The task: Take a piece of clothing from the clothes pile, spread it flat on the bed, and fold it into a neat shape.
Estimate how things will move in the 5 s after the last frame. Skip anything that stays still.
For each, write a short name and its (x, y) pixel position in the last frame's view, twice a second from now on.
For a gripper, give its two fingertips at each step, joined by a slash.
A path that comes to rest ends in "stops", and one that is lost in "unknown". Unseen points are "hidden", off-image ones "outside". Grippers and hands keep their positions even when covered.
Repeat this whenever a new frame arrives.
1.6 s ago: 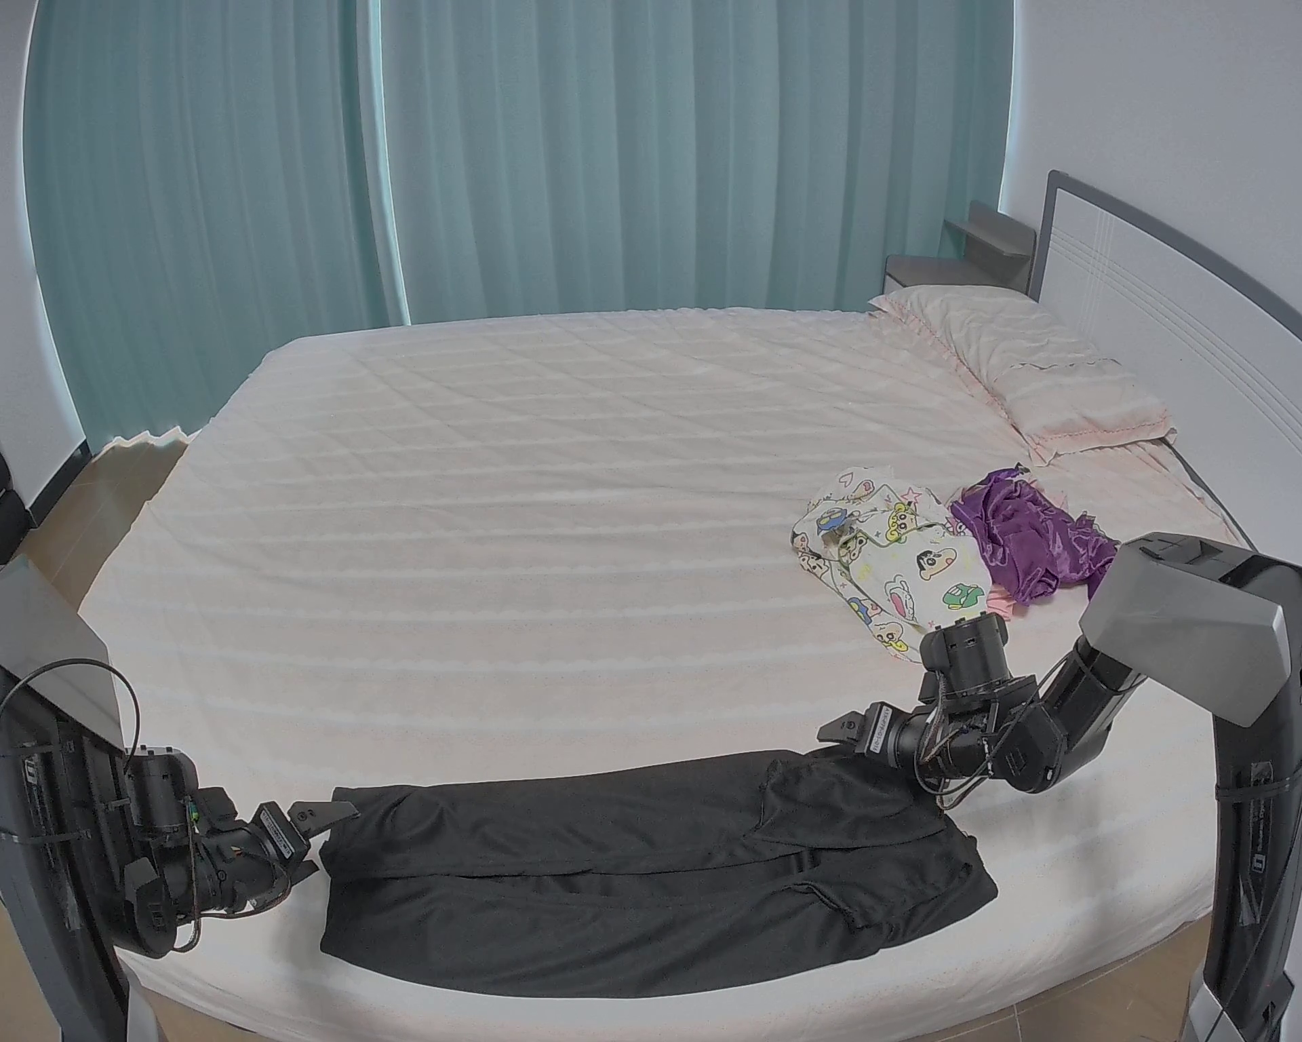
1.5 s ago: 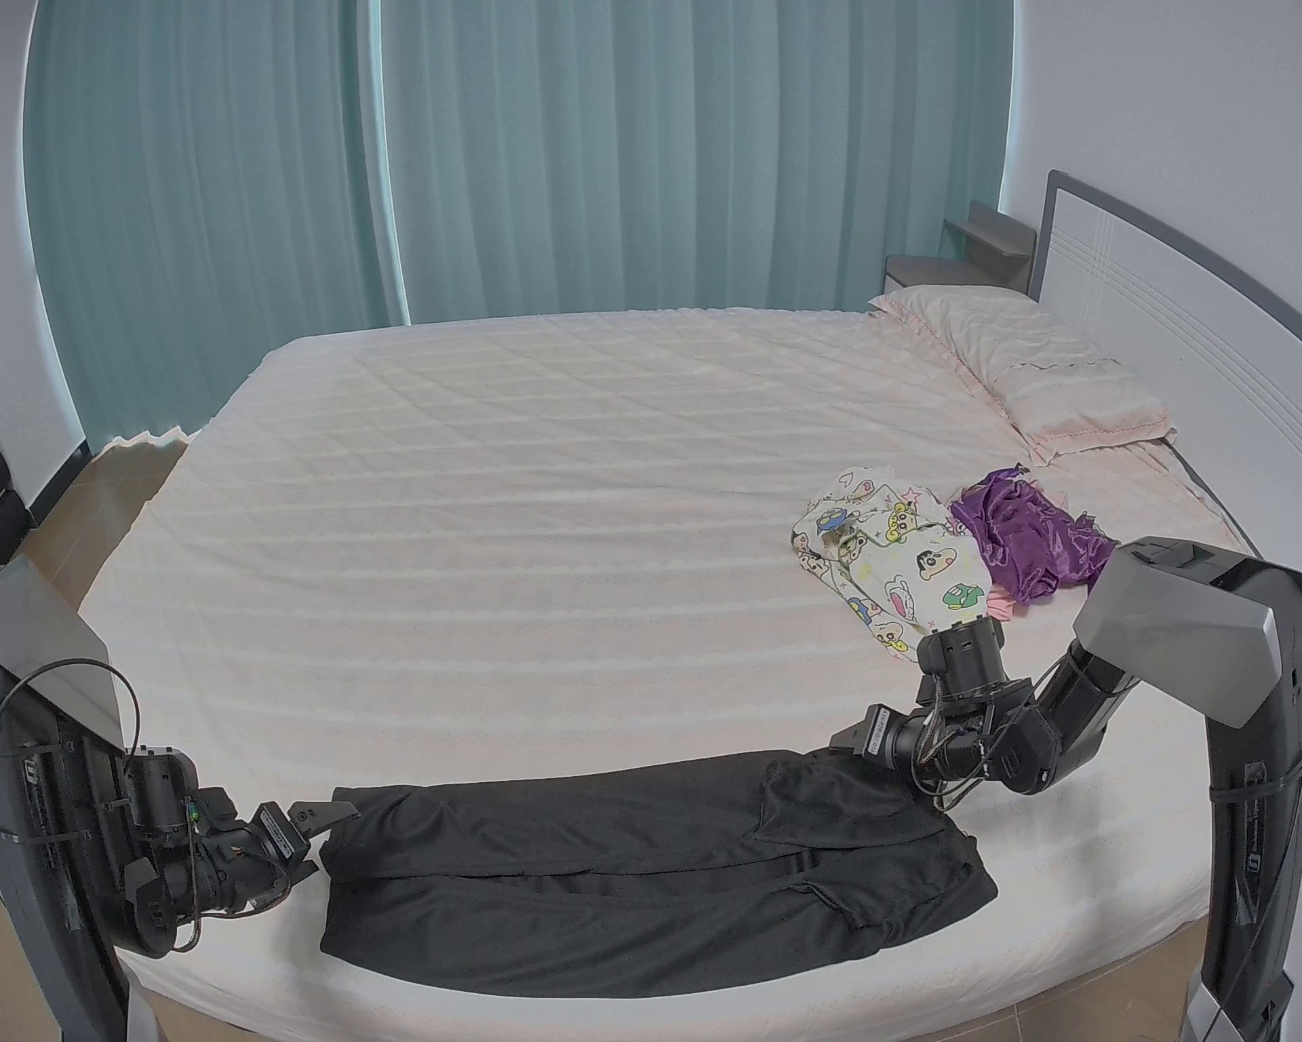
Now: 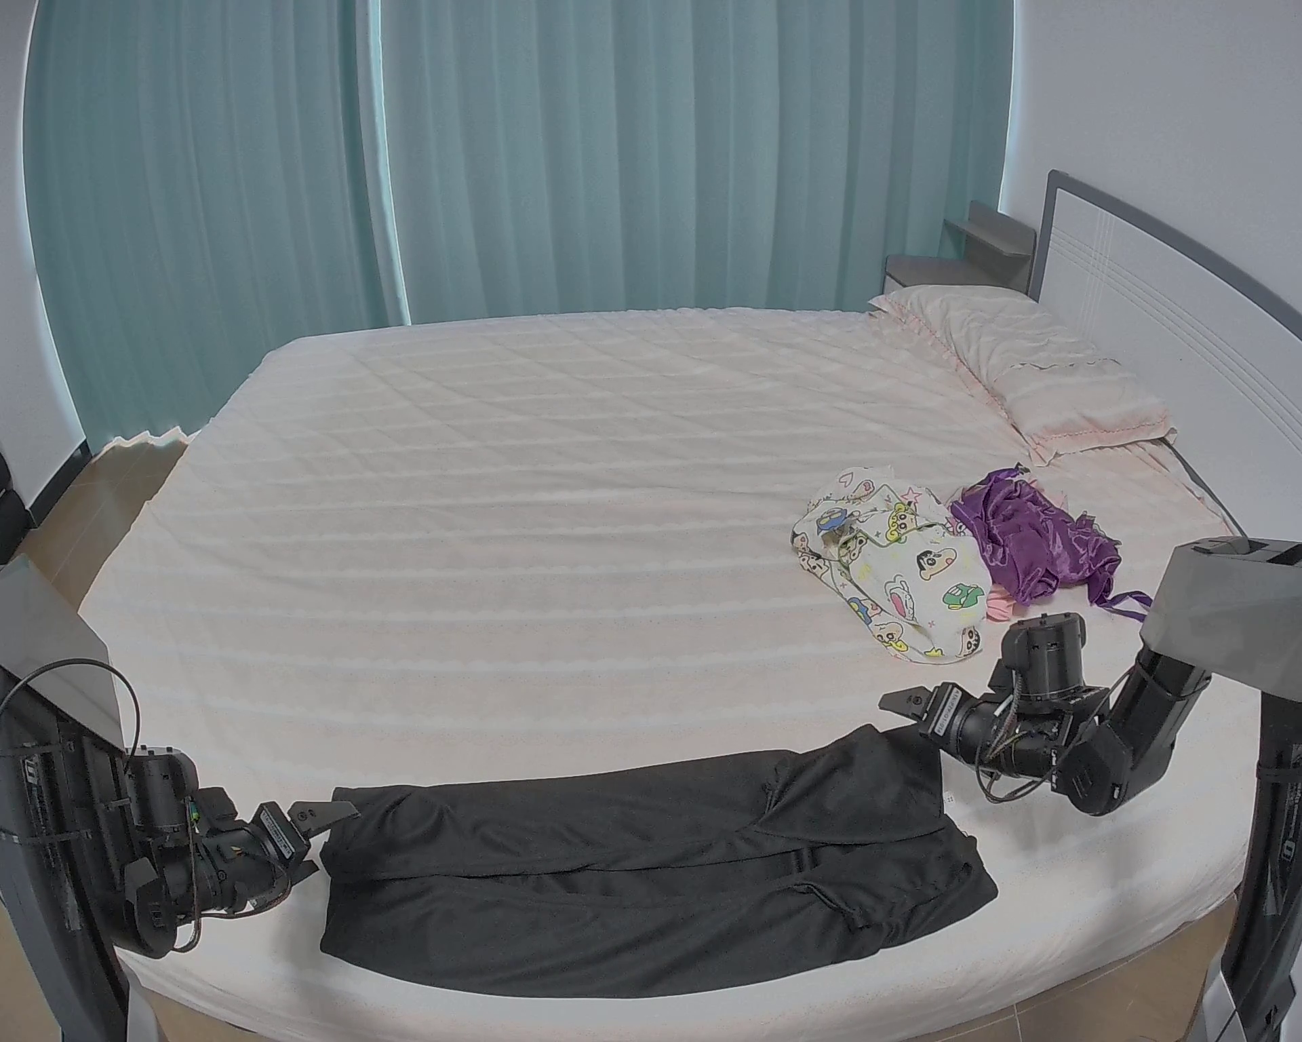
black garment: (659, 867) (658, 836) (657, 825) stops
robot's left gripper: (313, 866)/(352, 812) (295, 810)/(336, 755) (323, 760)/(375, 713) (337, 760)/(394, 720) (345, 770)/(403, 735) (358, 738)/(361, 736) (339, 713)/(342, 710) (311, 741)/(360, 694) (303, 811)/(364, 793) (335, 860)/(402, 861) (358, 875)/(362, 875)
robot's right gripper: (885, 700)/(945, 741) (935, 722)/(990, 765) (930, 740)/(986, 780) stops

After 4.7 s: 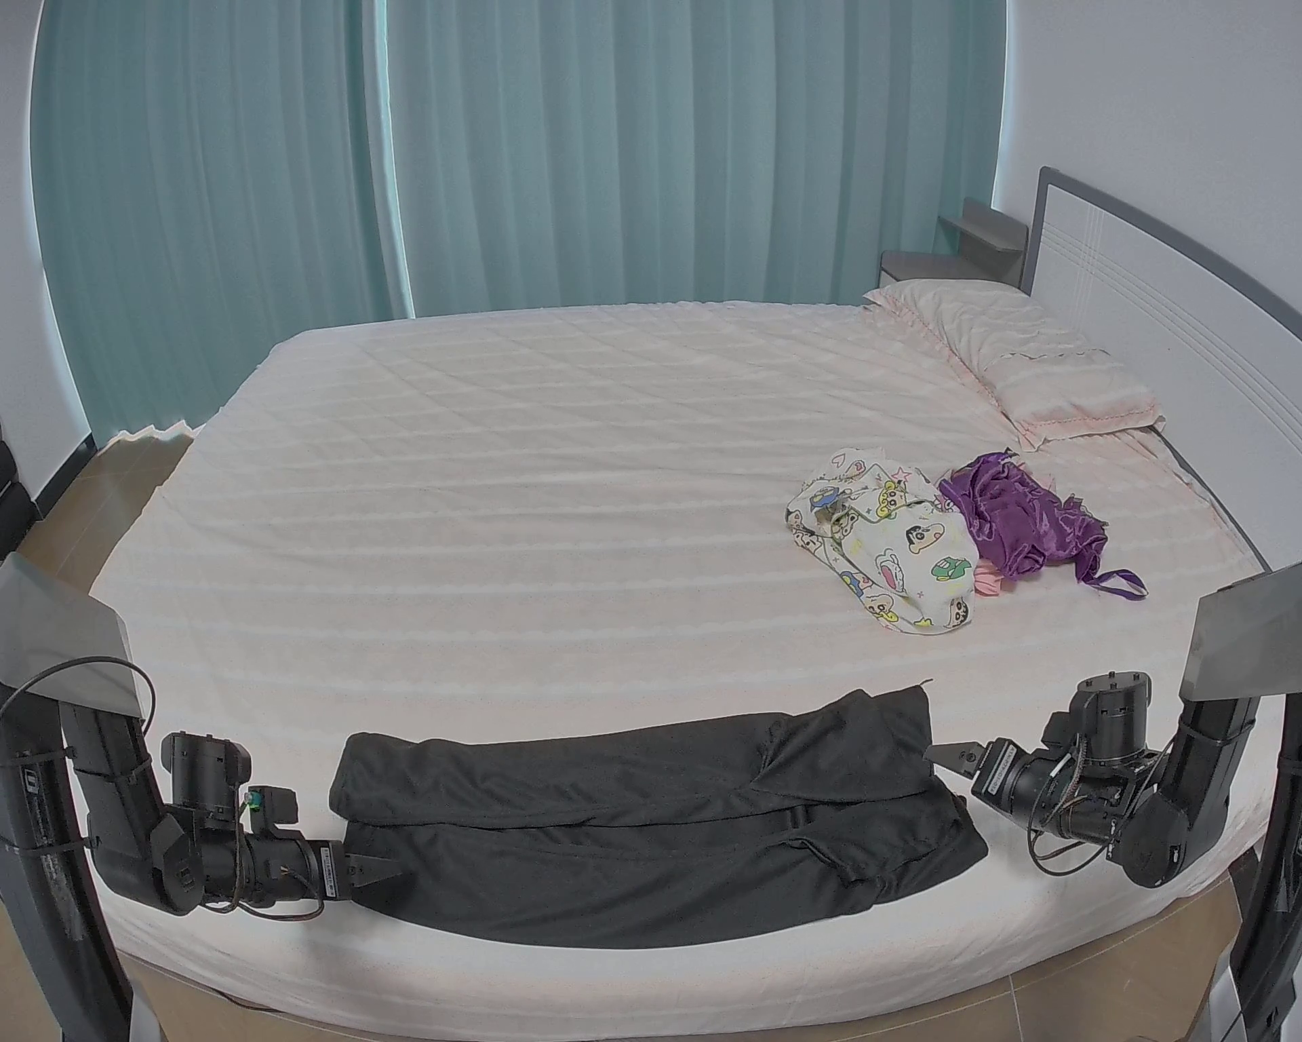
black garment: (653, 822) (653, 822) (649, 824) (649, 824) (649, 824) (649, 824) (649, 824) (651, 826) (649, 828) (631, 826) (579, 832)
robot's left gripper: (343, 865)/(396, 866) (353, 887)/(357, 887) (321, 902)/(325, 902) (281, 889)/(351, 894) (312, 801)/(370, 768) (332, 808)/(401, 794) (350, 818)/(421, 809) (388, 816)/(394, 815) (345, 797)/(351, 796) (294, 781)/(300, 779) (187, 751)/(191, 748)

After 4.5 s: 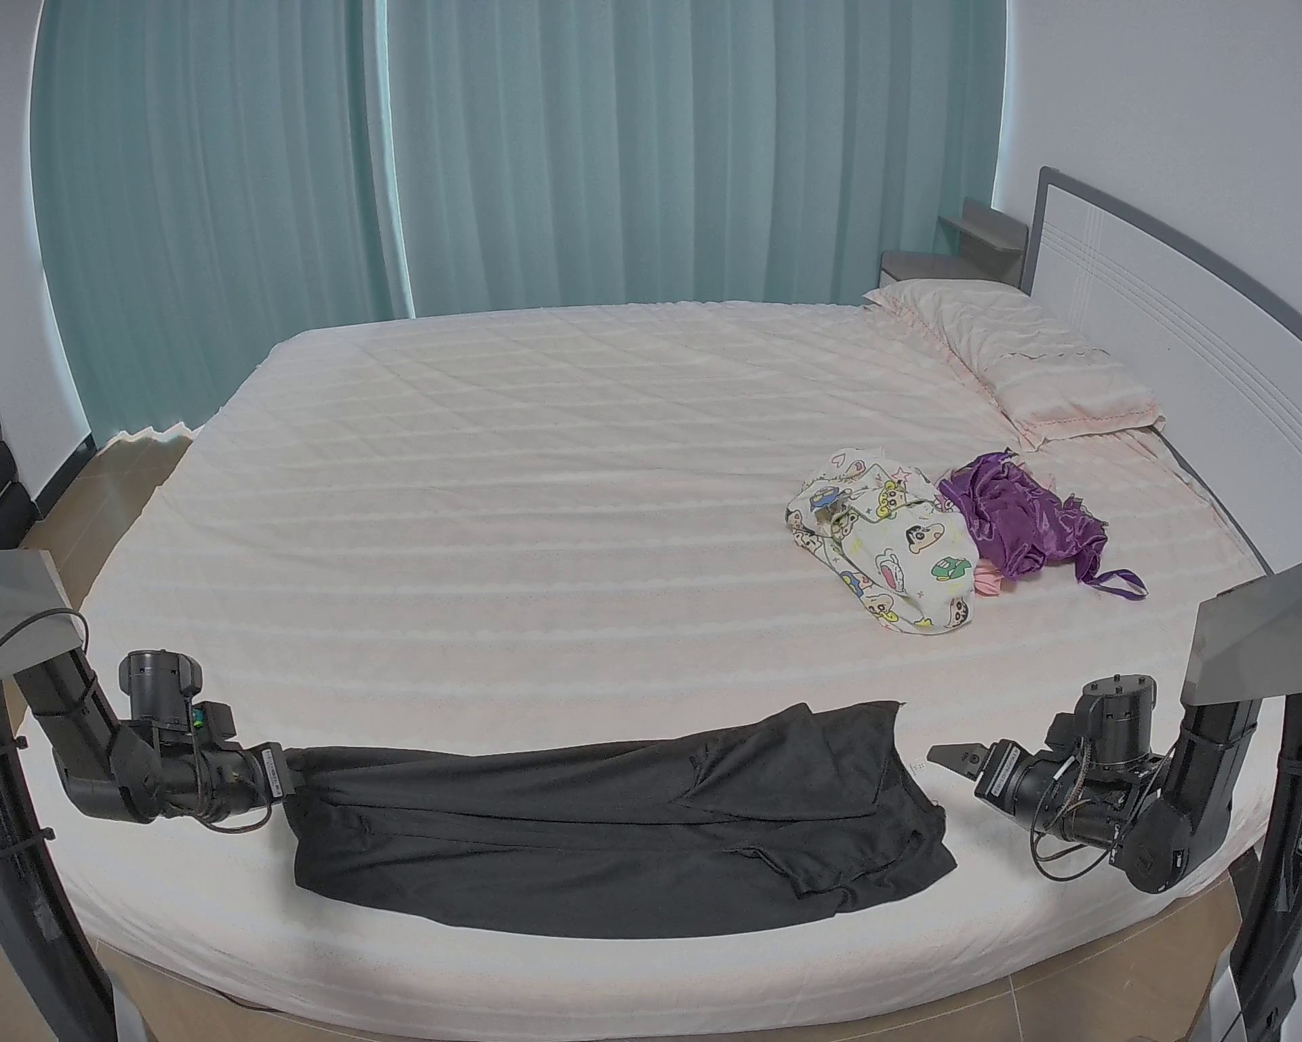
black garment: (631, 826) (579, 832) (527, 838) (557, 836) (602, 836) (606, 842) (609, 838) (617, 822) (625, 806) (650, 801) (664, 804)
robot's left gripper: (294, 781)/(300, 779) (187, 751)/(191, 748) (205, 734)/(210, 731) (383, 730)/(391, 726) (628, 748)/(638, 745) (674, 766)/(746, 742) (637, 759)/(751, 706) (503, 837)/(595, 774) (465, 846)/(529, 768) (440, 855)/(493, 776) (440, 869)/(495, 792)
robot's right gripper: (933, 751)/(988, 789) (935, 750)/(989, 788) (935, 749)/(990, 788) (936, 748)/(990, 786) (935, 745)/(990, 784) (934, 745)/(989, 784) (934, 750)/(989, 789) (886, 759)/(947, 790) (733, 758)/(814, 762) (709, 755)/(794, 735) (738, 760)/(780, 746)

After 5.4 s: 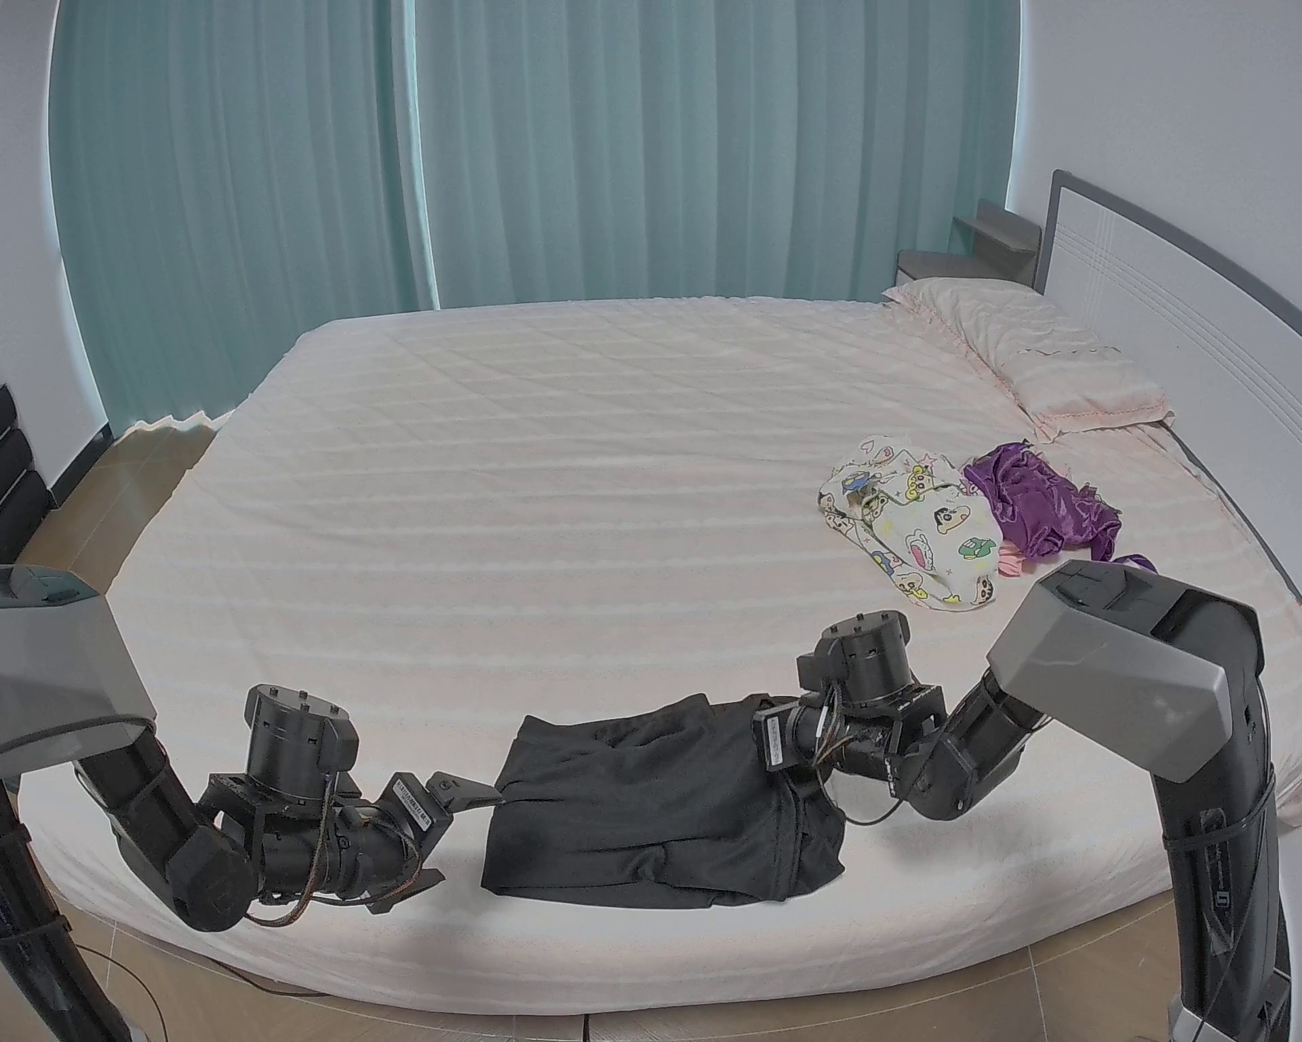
robot's right gripper: (764, 712)/(769, 710) (766, 668)/(771, 668) (743, 655)/(816, 672) (759, 723)/(835, 743) (722, 814)/(807, 821) (721, 855)/(806, 858) (715, 849)/(790, 850) (765, 857)/(770, 857) (826, 868)/(831, 866) (800, 862)/(863, 850) (777, 731)/(852, 744)

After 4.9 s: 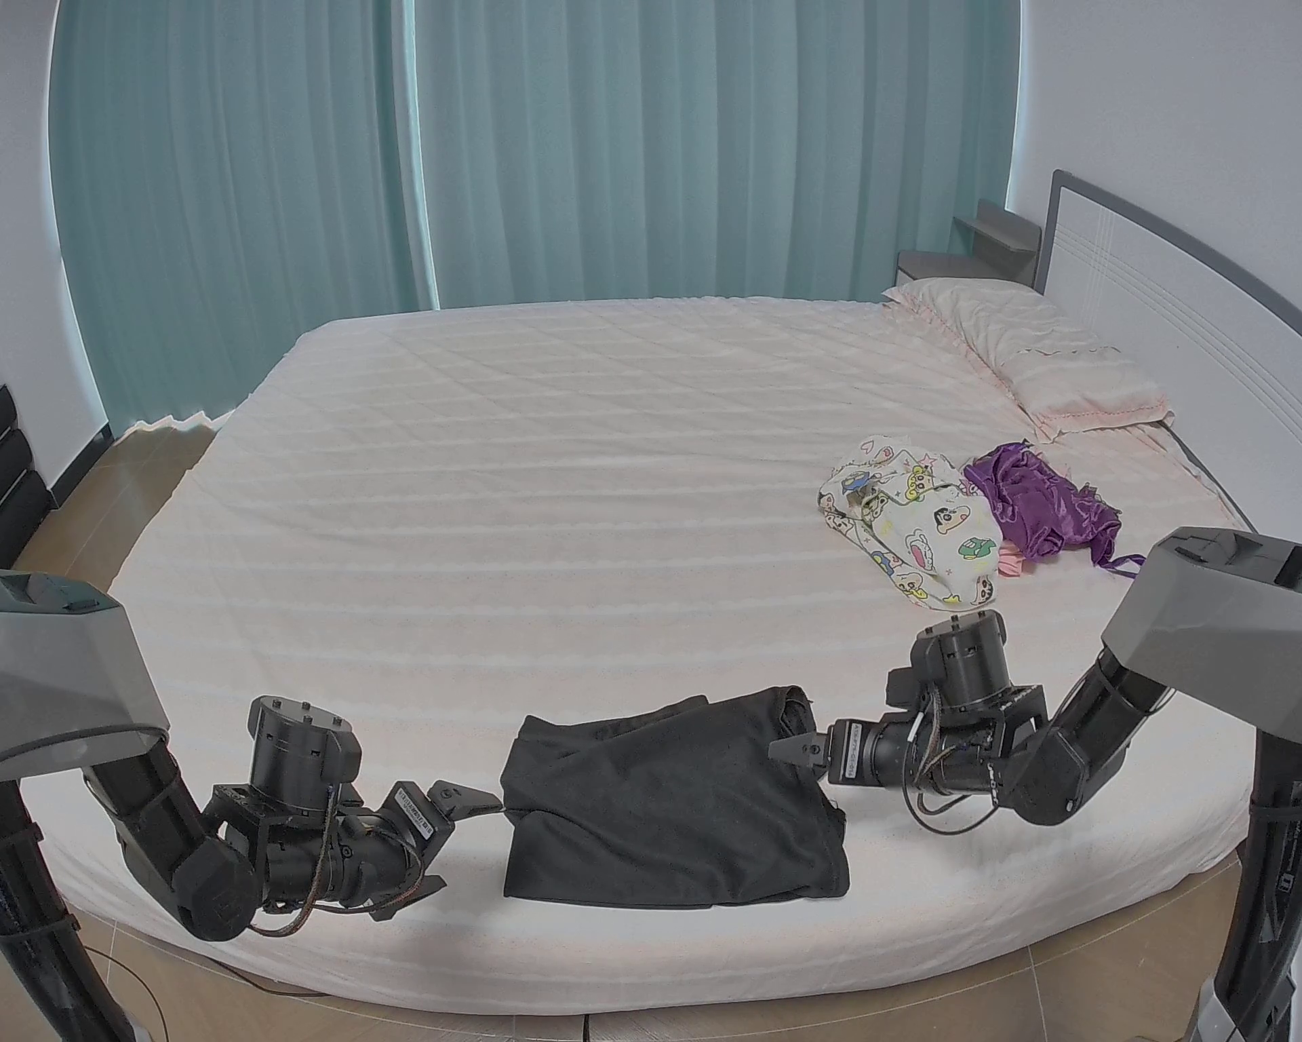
black garment: (675, 802) (675, 802) (675, 802) (680, 800) (681, 798) (681, 798) (681, 798) (681, 830) (681, 845) stops
robot's left gripper: (442, 880)/(497, 805) (442, 880)/(497, 805) (442, 880)/(497, 805) (442, 880)/(497, 805) (442, 880)/(496, 805) (441, 880)/(496, 804) (450, 830)/(505, 755) (467, 773)/(525, 703) (469, 779)/(551, 755) (502, 799)/(562, 787) (521, 789)/(526, 788)
robot's right gripper: (775, 747)/(853, 756) (750, 694)/(822, 720) (769, 699)/(775, 701) (795, 678)/(798, 680) (805, 677)/(809, 680) (792, 661)/(854, 702) (817, 705)/(887, 735) (823, 734)/(894, 758) (816, 761)/(890, 782) (815, 797)/(892, 811) (781, 858)/(863, 849)

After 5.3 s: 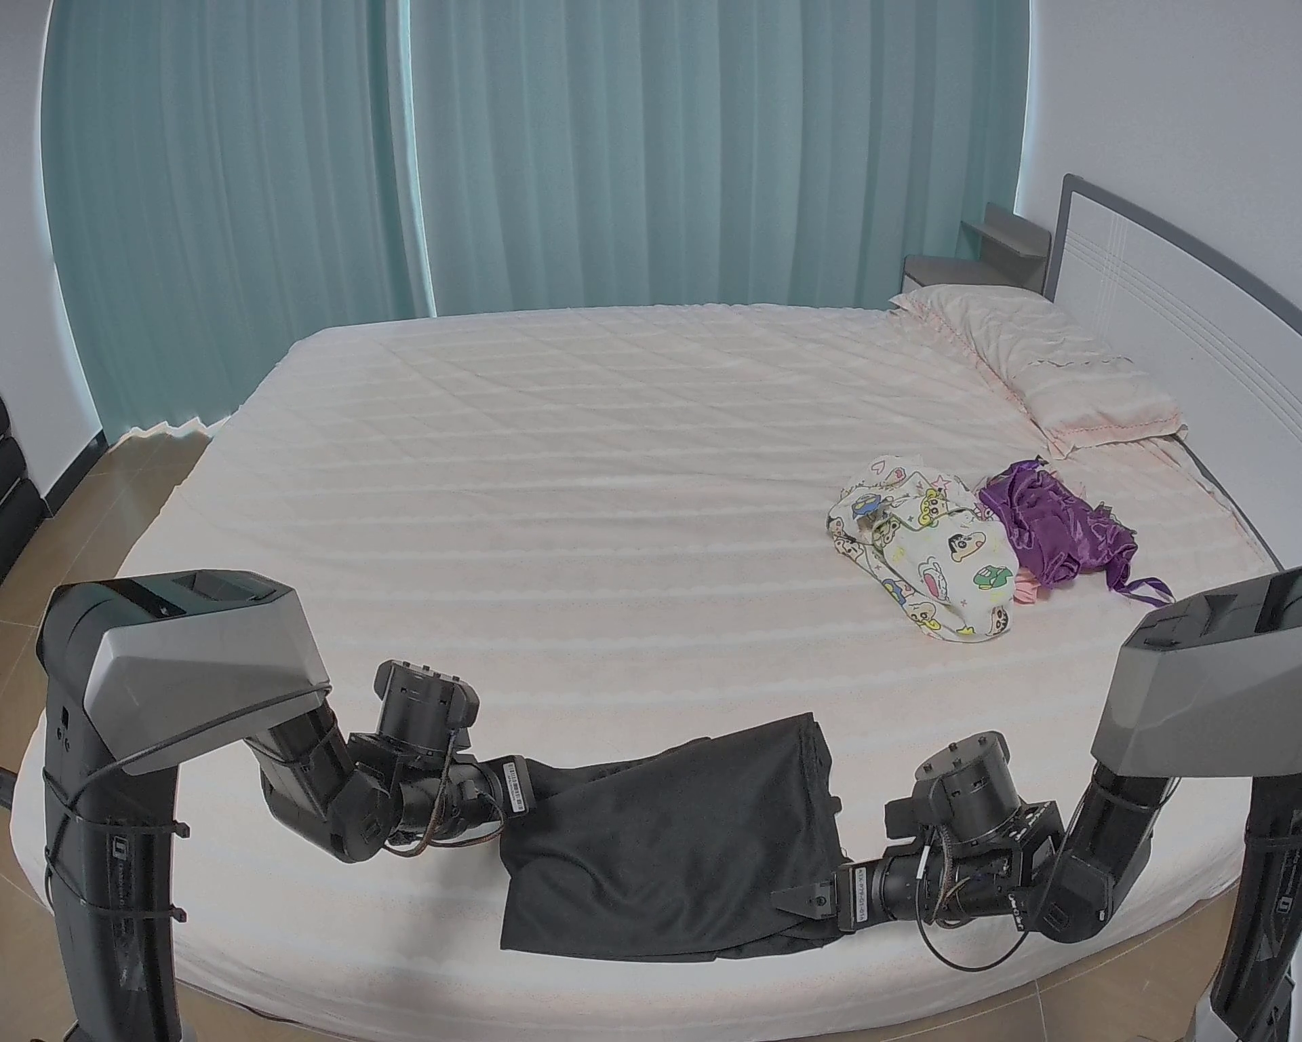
black garment: (681, 847) (684, 849) (688, 851) (689, 840) (689, 831) (688, 824) stops
robot's left gripper: (520, 790)/(525, 789) (513, 787)/(518, 786) (498, 778)/(523, 771) (460, 800)/(537, 767) (471, 840)/(548, 811) (513, 857)/(598, 850) (515, 869)/(580, 875) (539, 891)/(545, 891) (530, 901)/(536, 902) (521, 909)/(527, 910) (479, 893)/(570, 895)
robot's right gripper: (776, 892)/(858, 877) (834, 907)/(839, 906) (844, 915)/(858, 911) (818, 863)/(896, 851) (812, 776)/(886, 782) (786, 734)/(859, 750) (768, 708)/(839, 726) (758, 706)/(820, 721) (798, 694)/(802, 695) (814, 690)/(817, 692) (785, 673)/(855, 696)

